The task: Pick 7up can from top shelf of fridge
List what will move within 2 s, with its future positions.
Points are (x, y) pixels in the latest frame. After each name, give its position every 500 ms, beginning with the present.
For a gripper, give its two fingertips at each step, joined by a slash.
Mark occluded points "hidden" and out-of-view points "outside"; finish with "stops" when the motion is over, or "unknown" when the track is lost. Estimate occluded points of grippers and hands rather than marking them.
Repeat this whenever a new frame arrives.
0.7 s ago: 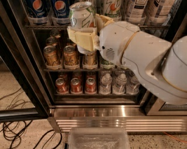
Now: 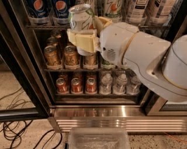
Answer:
white 7up can: (83, 30) (84, 30) (97, 29) (112, 31) (112, 33)
robot gripper: (70, 36)/(89, 22) (71, 36)/(89, 23) (85, 34)/(101, 23) (101, 35)/(116, 25) (101, 38)/(116, 27)

